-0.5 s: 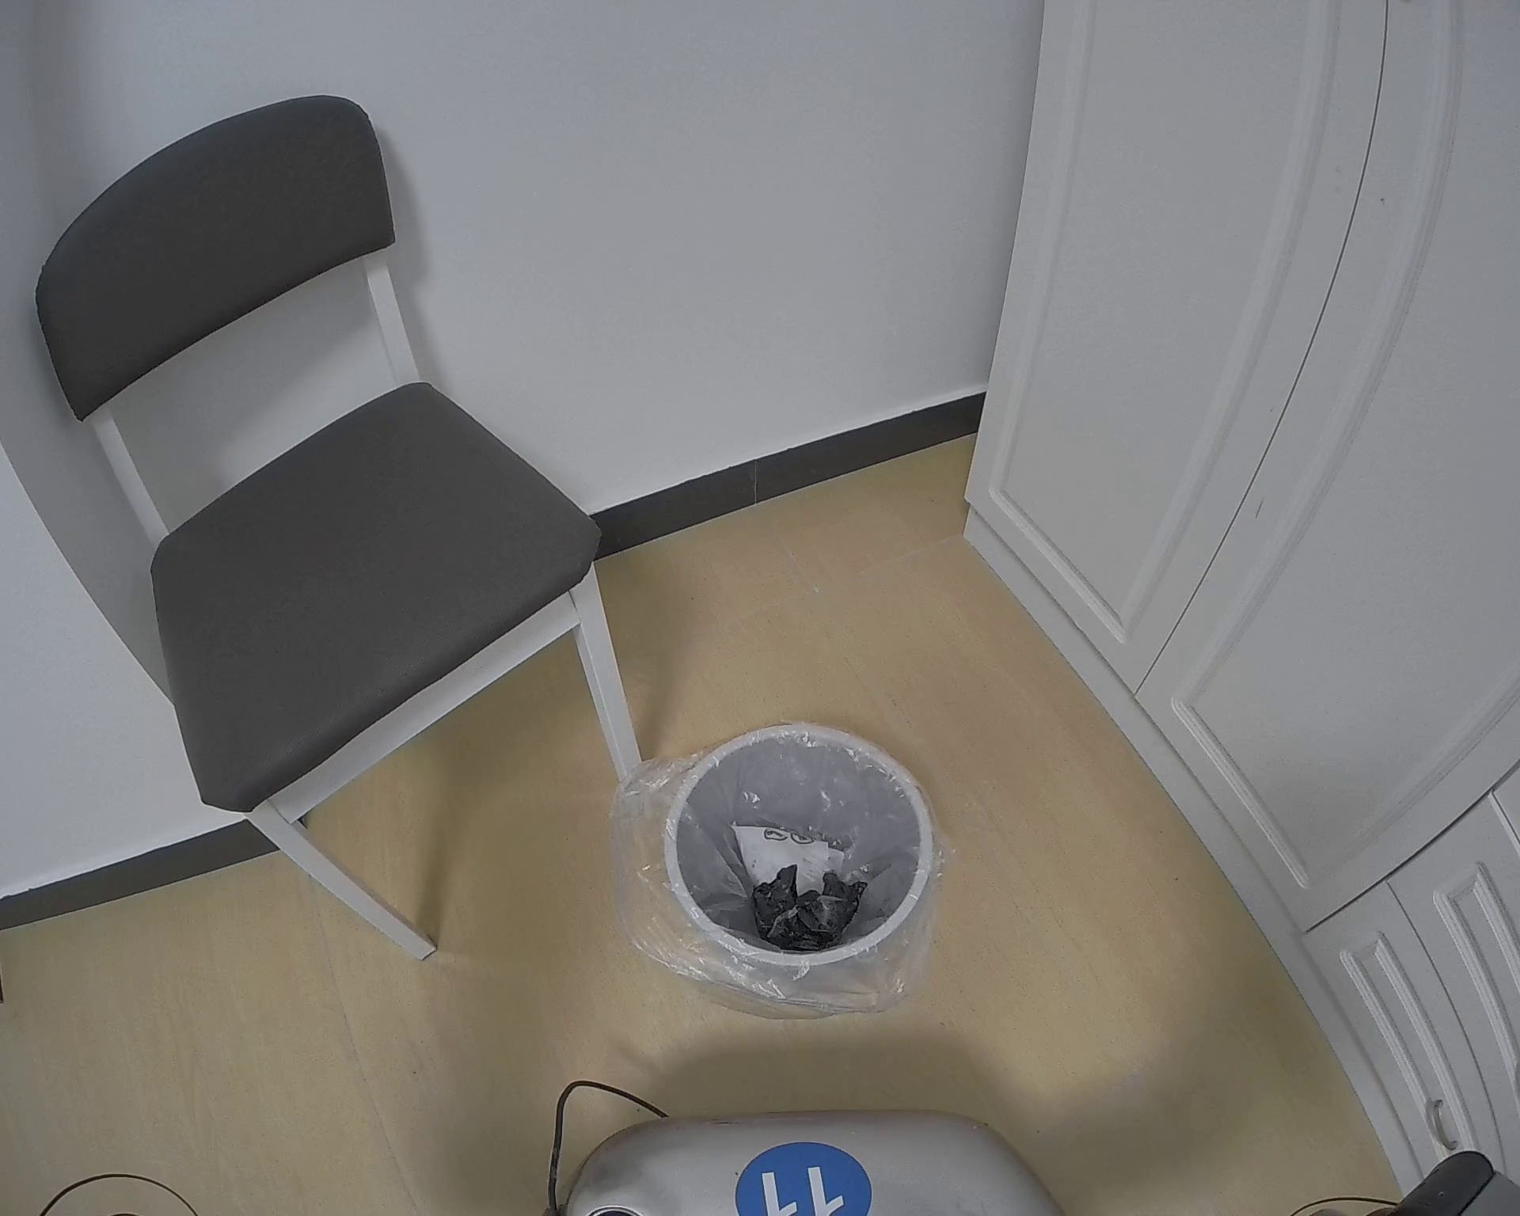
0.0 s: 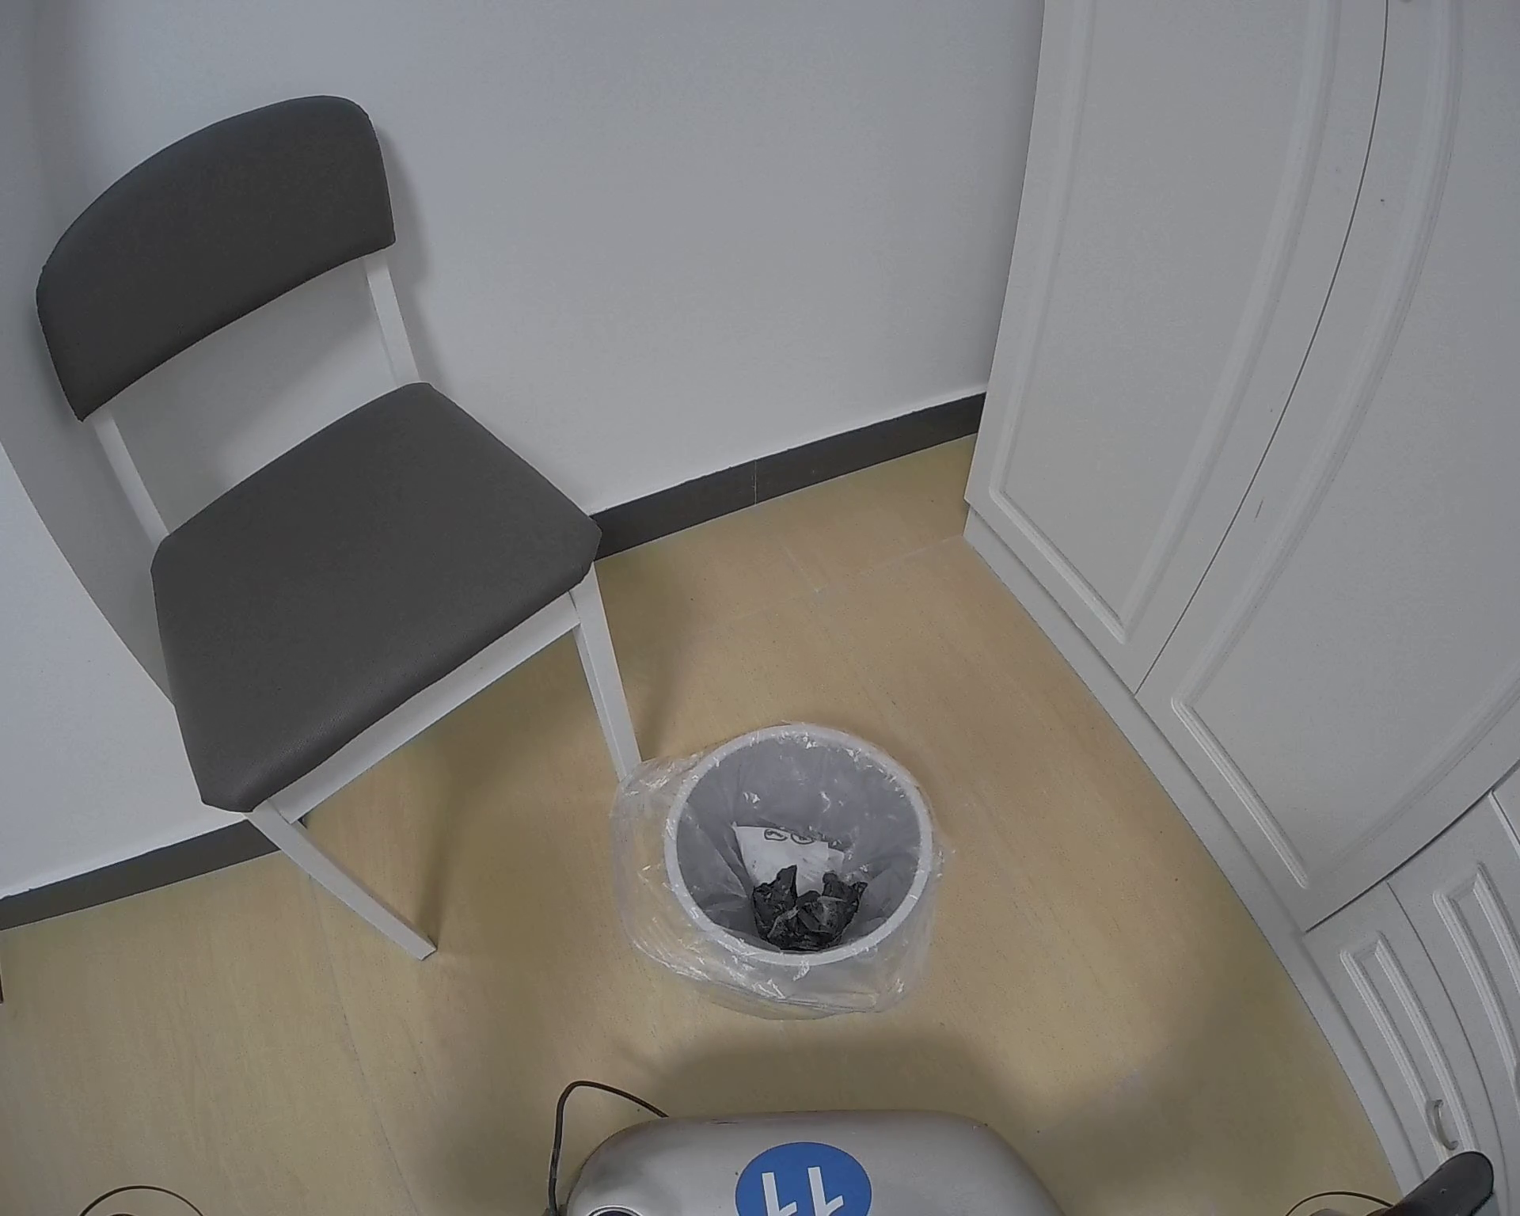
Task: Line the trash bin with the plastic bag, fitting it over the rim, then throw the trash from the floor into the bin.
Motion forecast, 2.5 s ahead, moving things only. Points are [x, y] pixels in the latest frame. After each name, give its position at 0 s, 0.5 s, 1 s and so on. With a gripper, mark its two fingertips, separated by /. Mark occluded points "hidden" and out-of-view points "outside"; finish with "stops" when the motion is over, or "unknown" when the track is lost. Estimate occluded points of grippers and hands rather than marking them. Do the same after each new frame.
robot's left gripper: outside outside outside [9, 1000]/[100, 1018] [71, 1020]/[181, 1080] [70, 1020]/[180, 1079]
robot's right gripper: outside outside outside outside outside [1458, 991]/outside

